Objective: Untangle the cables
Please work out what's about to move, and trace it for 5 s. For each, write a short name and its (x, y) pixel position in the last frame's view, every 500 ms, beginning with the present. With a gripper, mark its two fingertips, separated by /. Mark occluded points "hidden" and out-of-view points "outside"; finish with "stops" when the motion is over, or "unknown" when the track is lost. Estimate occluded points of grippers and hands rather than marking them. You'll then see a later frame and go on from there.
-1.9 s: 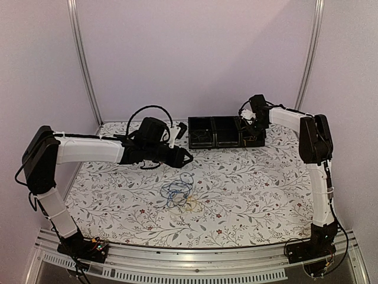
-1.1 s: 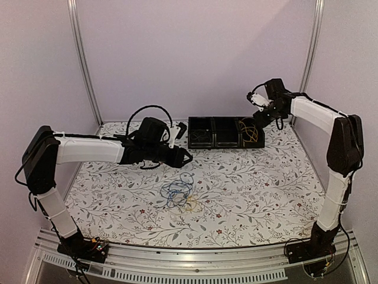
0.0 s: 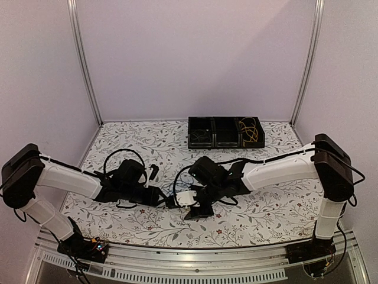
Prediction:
yellow cable: (188, 203) (188, 203) (162, 173) (191, 146) (203, 123) (206, 127) (210, 131) (219, 129) (230, 124) (248, 117) (251, 115)
robot's left gripper: (159, 198)/(167, 199) (160, 198)/(167, 199) (143, 173)/(152, 176) (161, 167)/(171, 173) (178, 170)/(187, 177) (189, 154)/(201, 160) (205, 156)/(205, 157) (179, 174)/(179, 174) (183, 169)/(183, 169) (188, 170)/(195, 173) (192, 175)/(199, 178)
robot's right gripper: (186, 218)/(183, 205) (181, 213)/(181, 212) (174, 146)/(174, 146) (185, 123)/(185, 123) (209, 105)/(209, 105) (211, 115)/(211, 115) (210, 115)/(210, 115) (246, 98)/(246, 98) (251, 95)/(251, 95) (267, 73)/(267, 73) (268, 71)/(268, 71)

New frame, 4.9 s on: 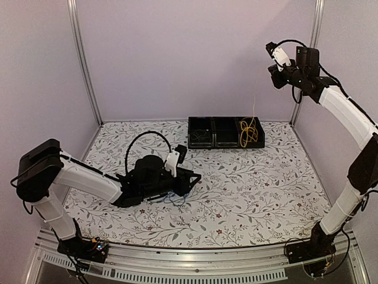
yellow cable: (251, 115) (250, 112) (249, 108) (258, 109) (251, 124) (251, 132) stops
robot's left gripper: (193, 173)/(200, 177) (187, 177)/(194, 181) (188, 180)/(195, 184) (189, 181)/(196, 184) (189, 182)/(196, 186) (190, 123)/(198, 125) (173, 133)/(180, 135) (170, 137)/(178, 138) (147, 185)/(155, 185) (147, 199)/(154, 200) (151, 193)/(151, 193)
robot's right gripper: (269, 69)/(270, 69) (262, 87)/(262, 87) (265, 69)/(265, 69) (269, 70)/(269, 70) (257, 100)/(257, 100) (252, 121)/(252, 121) (249, 127)/(249, 127) (254, 123)/(260, 121) (220, 146)/(224, 139) (216, 153)/(219, 146) (215, 156)/(218, 148)

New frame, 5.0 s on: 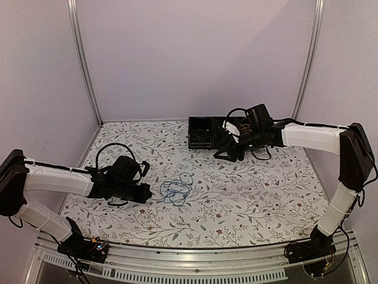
blue cable: (174, 193) (172, 175) (166, 154) (160, 134) (159, 120) (163, 115) (177, 117) (214, 118) (224, 127) (224, 132) (224, 134)
robot's left gripper: (151, 195)/(151, 195) (151, 129)/(151, 129) (140, 87)/(141, 87) (127, 36)/(127, 36) (107, 12)/(107, 12) (99, 18)/(99, 18) (144, 91)/(144, 91) (202, 88)/(202, 88) (212, 110)/(212, 110) (218, 113)/(218, 113) (213, 126)/(222, 125)
robot's right gripper: (215, 156)/(218, 148) (188, 154)/(188, 137) (173, 158)/(173, 142) (168, 183)/(169, 171) (169, 185)/(170, 175) (170, 180)/(170, 180) (199, 126)/(199, 126) (226, 123)/(226, 123) (223, 132)/(227, 129) (238, 132)/(244, 126) (240, 129)/(247, 122)

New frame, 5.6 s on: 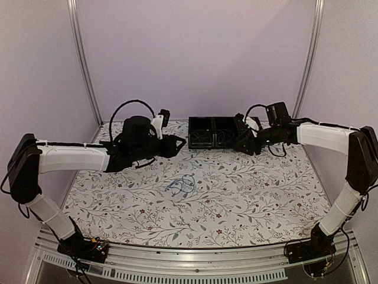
blue cable: (181, 185) (181, 185) (181, 181) (184, 160) (189, 156) (194, 154) (198, 148) (217, 115) (251, 100) (219, 93) (221, 106)
robot's left gripper: (177, 141)/(186, 142) (168, 179)/(177, 183) (174, 183)/(175, 183) (177, 142)/(178, 142) (182, 138)/(182, 138) (185, 138)/(189, 142) (197, 148)/(199, 148) (192, 165)/(193, 166) (183, 172)/(188, 173) (183, 177)/(189, 180) (183, 179)/(189, 182)
robot's right gripper: (233, 148)/(237, 141) (226, 159)/(229, 151) (226, 159)/(229, 151) (215, 148)/(216, 138) (193, 143)/(191, 130) (189, 141)/(189, 141) (200, 125)/(200, 125) (234, 67)/(234, 67) (245, 52)/(245, 52) (238, 53)/(238, 53) (239, 70)/(239, 70)

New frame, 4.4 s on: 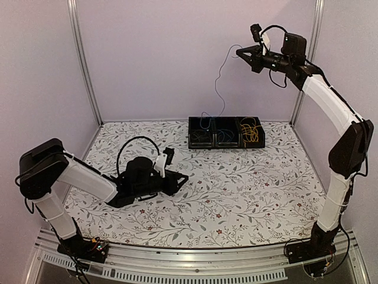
blue cable: (219, 91) (221, 104) (223, 117) (225, 132) (225, 136) (224, 137) (226, 138) (226, 138) (225, 138) hidden hidden
robot's left gripper: (182, 176)/(188, 178) (183, 179)/(189, 182) (184, 181)/(190, 183) (179, 179)/(185, 182) (171, 125)/(179, 126) (145, 133)/(151, 131) (146, 126)/(151, 123) (145, 124)/(149, 121) stops
robot's right gripper: (238, 52)/(238, 52) (238, 70)/(238, 70) (237, 81)/(237, 81) (230, 121)/(235, 119) (225, 119)/(229, 114) (204, 137)/(207, 131) (206, 139)/(208, 134) (207, 140)/(210, 135) (216, 140)/(218, 135) (217, 150)/(220, 143) (220, 147)/(222, 142)

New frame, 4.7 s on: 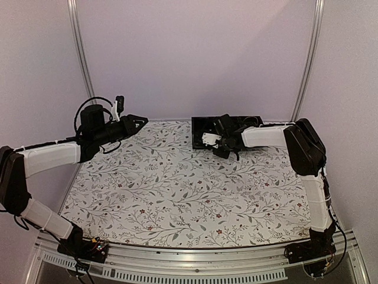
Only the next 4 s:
blue cable: hidden hidden hidden hidden hidden (230, 111) (228, 121) (230, 126) (231, 129)
robot's left gripper: (143, 123)/(147, 120) (143, 123)/(147, 120) (143, 123)/(147, 120) (143, 123)/(147, 121) (143, 124)/(147, 121) (144, 126)/(148, 123) (145, 127)/(149, 124) stops
robot's right gripper: (218, 150)/(221, 144) (220, 144)/(222, 141) (221, 137)/(221, 137) (230, 105)/(230, 105) (239, 105)/(239, 105) (232, 101)/(232, 101) (229, 114)/(229, 114) (240, 116)/(240, 116) (235, 122)/(240, 120)

